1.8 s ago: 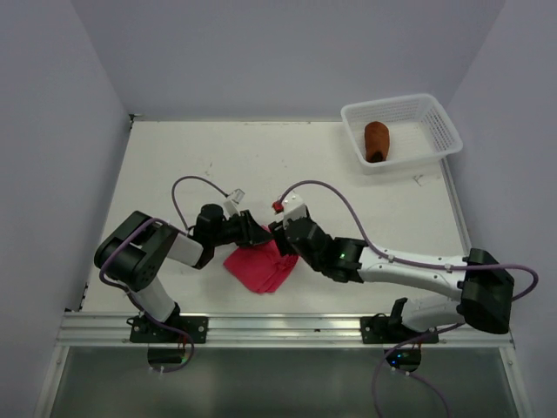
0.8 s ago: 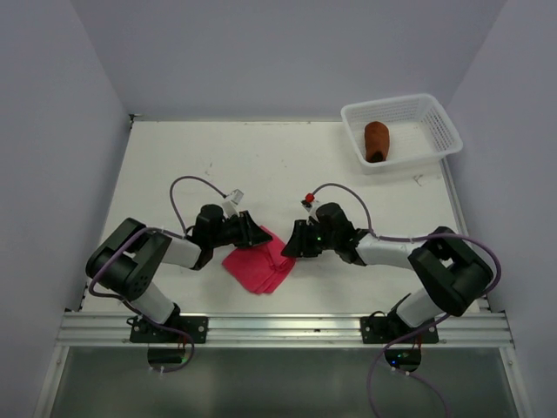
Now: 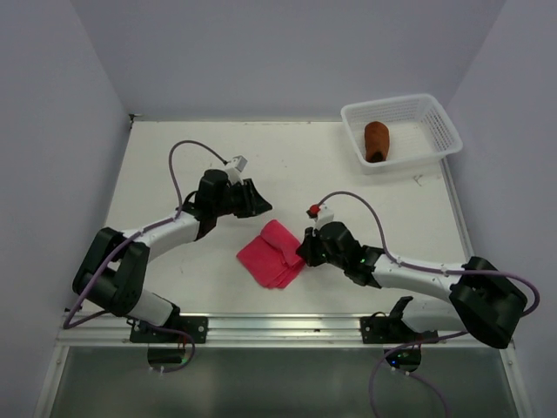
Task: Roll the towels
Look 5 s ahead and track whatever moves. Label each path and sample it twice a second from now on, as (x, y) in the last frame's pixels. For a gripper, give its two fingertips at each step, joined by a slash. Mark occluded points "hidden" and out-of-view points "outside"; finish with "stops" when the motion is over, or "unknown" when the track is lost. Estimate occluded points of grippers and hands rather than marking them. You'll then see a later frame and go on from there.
pink towel: (272, 254) (272, 256) (271, 260) (271, 262) (271, 262) (272, 263) (270, 264) (267, 266) (267, 262) stops
robot's left gripper: (265, 207)/(271, 207) (265, 209)/(271, 209) (272, 221)/(277, 222) (272, 249)/(278, 250) (271, 250)/(276, 250) (265, 256)/(270, 256) (260, 262)/(265, 262) (256, 268)/(261, 268) (251, 265)/(256, 265) (257, 248)/(263, 248) (259, 250)/(259, 250)
robot's right gripper: (298, 251)/(299, 250) (300, 256)/(300, 256) (284, 265)/(284, 265) (281, 268)/(285, 264) (281, 247)/(298, 239) (274, 268)/(291, 260) (268, 275)/(288, 263) (268, 279)/(283, 269) (274, 274)/(284, 267) (275, 276)/(285, 267) (272, 279)/(288, 264)

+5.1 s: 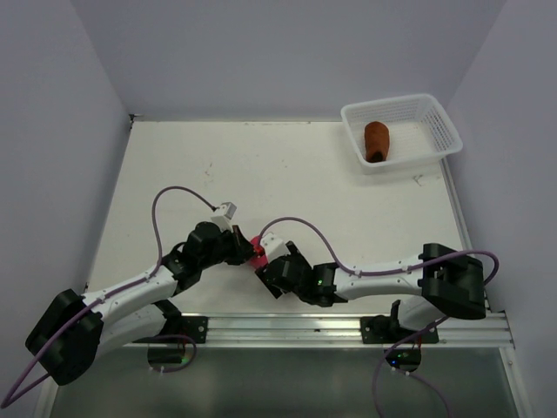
pink towel: (272, 261) (272, 262) (271, 264) (270, 263) (304, 210) (379, 136) (397, 136) (406, 133) (408, 138) (410, 142) (412, 143)
robot's left gripper: (259, 249)/(259, 249) (258, 249)/(258, 249) (256, 251)/(256, 251) (245, 213)/(245, 213) (231, 178)/(231, 178) (210, 181)/(232, 184) (191, 186)/(222, 185) (189, 190)/(219, 187) (191, 194)/(221, 191) stops
robot's right gripper: (270, 279)/(288, 262) (264, 268)/(284, 252) (260, 277)/(278, 262) (266, 271)/(275, 265) (298, 224)/(308, 221) (368, 139)/(378, 142) (390, 142)/(399, 146) (398, 131)/(407, 135) (407, 141)/(415, 146) (402, 137)/(419, 149) (401, 135)/(422, 150)

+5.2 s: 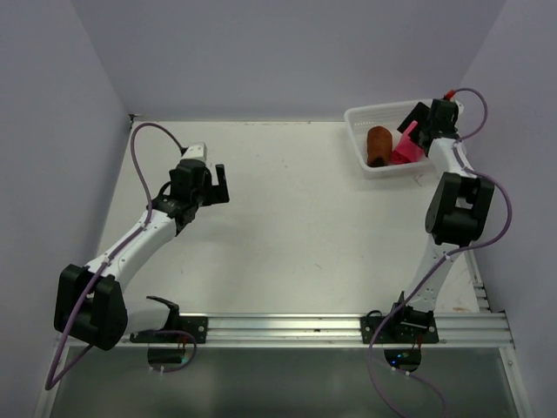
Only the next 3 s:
robot's left gripper: (195, 192)/(224, 190) (194, 190)/(224, 188) (190, 185)/(220, 182) (182, 177)/(214, 173) (180, 184)/(213, 182) (175, 194)/(208, 192) (175, 194)/(208, 193)
robot's right gripper: (403, 130)/(424, 145) (396, 137)/(419, 150) (361, 135)/(391, 137) (333, 172)/(361, 172) (344, 187)/(374, 189) (342, 201)/(372, 202) (342, 202)/(372, 203)

